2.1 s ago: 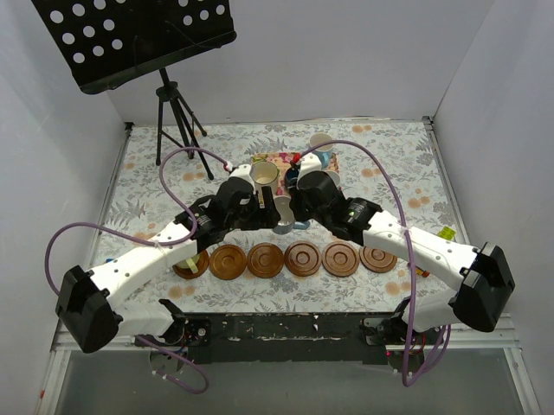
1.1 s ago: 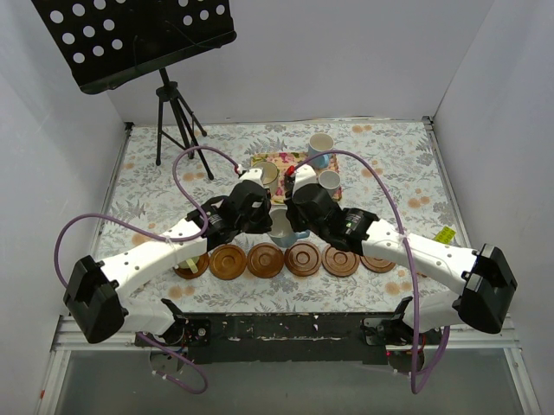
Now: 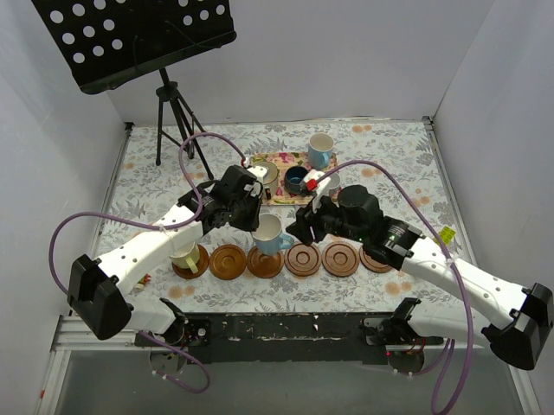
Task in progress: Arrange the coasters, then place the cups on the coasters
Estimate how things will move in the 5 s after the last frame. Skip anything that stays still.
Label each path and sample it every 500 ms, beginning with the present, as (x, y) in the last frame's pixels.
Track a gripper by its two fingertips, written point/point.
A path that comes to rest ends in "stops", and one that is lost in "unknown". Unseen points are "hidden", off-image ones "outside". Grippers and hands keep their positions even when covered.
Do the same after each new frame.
light blue mug: (270, 234) (267, 237) (267, 238) (265, 238) (262, 238) (261, 238) (263, 236) (261, 236) (241, 244) (227, 250) (225, 251)
robot's left gripper: (256, 224)/(258, 225) (253, 228)/(255, 228) (254, 228)/(256, 229) (250, 229)/(253, 229) (249, 228)/(251, 229) (248, 225)/(251, 226) (243, 208)/(262, 214) (203, 187)/(235, 185) (160, 177)/(193, 165) (154, 172)/(187, 160) (157, 172)/(190, 161)
robot's right gripper: (286, 228)/(296, 215) (277, 246)/(283, 234) (277, 244)/(282, 235) (272, 245)/(275, 241) (270, 247)/(274, 239) (270, 247)/(272, 244) (279, 254)/(281, 251) (272, 248)/(274, 245) (246, 258)/(249, 256) (238, 262)/(241, 260) (236, 264)/(238, 261)

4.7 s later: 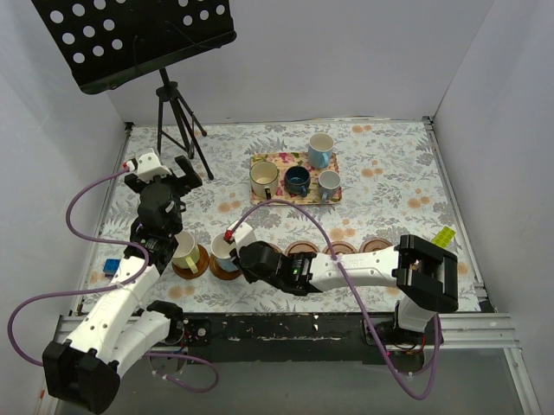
robot's right gripper: (237, 263)/(240, 260) (234, 263)/(237, 260) (232, 263)/(235, 260) (232, 263)/(235, 261) (232, 264)/(234, 261) (232, 263)/(235, 261) (233, 263)/(236, 261) (231, 261)/(234, 259) (231, 261)/(234, 259) (229, 262)/(236, 258) (224, 263)/(241, 253)

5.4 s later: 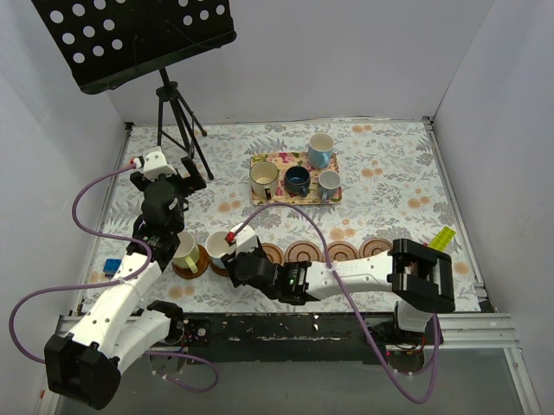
light blue mug: (320, 150) (320, 150) hidden hidden (320, 150) (320, 150) (320, 150) (319, 142) (316, 128) (293, 161) (272, 219)
robot's left gripper: (160, 172)/(193, 162) (165, 173)/(198, 164) (167, 173)/(200, 165) (174, 174)/(206, 167) (177, 174)/(209, 168) (178, 175)/(210, 168) (180, 176)/(212, 170) (180, 174)/(212, 168) (181, 174)/(213, 168) (178, 173)/(210, 167) (167, 167)/(200, 160)
robot's right gripper: (228, 265)/(243, 254) (237, 209)/(254, 197) (282, 160)/(298, 153) (309, 135)/(323, 131) (310, 141)/(319, 136) (308, 152)/(316, 148) (312, 150)/(312, 150) (312, 151)/(312, 151) (313, 123)/(313, 123) (271, 146)/(271, 146) (266, 228)/(266, 228)

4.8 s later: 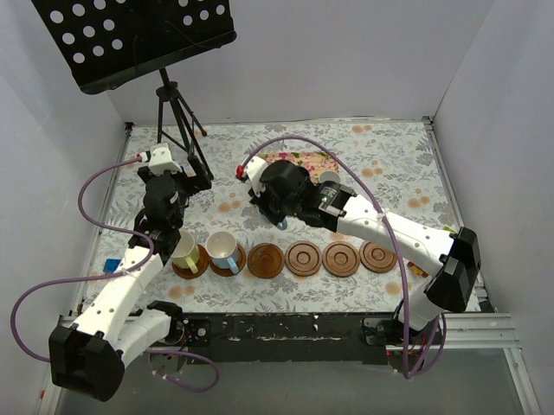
light blue mug: (273, 209) (272, 233) (266, 244) (266, 252) stops
robot's left gripper: (170, 170)/(202, 163) (168, 168)/(201, 161) (178, 171)/(210, 165) (179, 172)/(210, 167) (181, 173)/(212, 168) stops
robot's right gripper: (262, 207)/(262, 207) (263, 234)/(263, 234) (255, 241)/(255, 241) (257, 250)/(257, 250) (257, 255)/(257, 255) stops

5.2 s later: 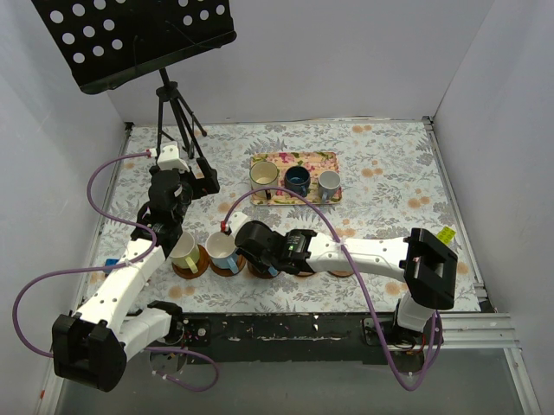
robot's right gripper: (254, 256)/(254, 256) (253, 256)/(256, 252) (252, 256)/(258, 249) (250, 253)/(257, 243) (252, 244)/(262, 231) (267, 214)/(279, 203) (261, 192)/(270, 183) (250, 177)/(259, 167) (249, 184)/(256, 175) (250, 184)/(256, 176) (254, 183)/(254, 182)

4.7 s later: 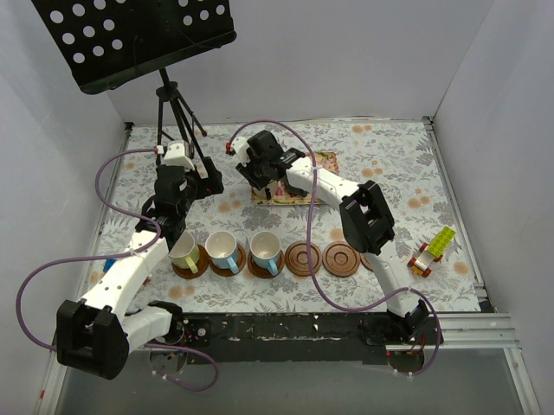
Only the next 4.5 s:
cream mug with black handle: (264, 179) (265, 176) (265, 171) (266, 166) (277, 171) (290, 178) (301, 185) (304, 201) (306, 217) (307, 230)
robot's right gripper: (252, 184)/(255, 180) (255, 182)/(256, 182) (256, 181)/(256, 180) (254, 173)/(255, 172) (261, 172)/(261, 171) (282, 177)/(282, 177) (294, 190)/(295, 189) (298, 213)/(299, 213) (297, 220)/(297, 219) (297, 246)/(297, 245)

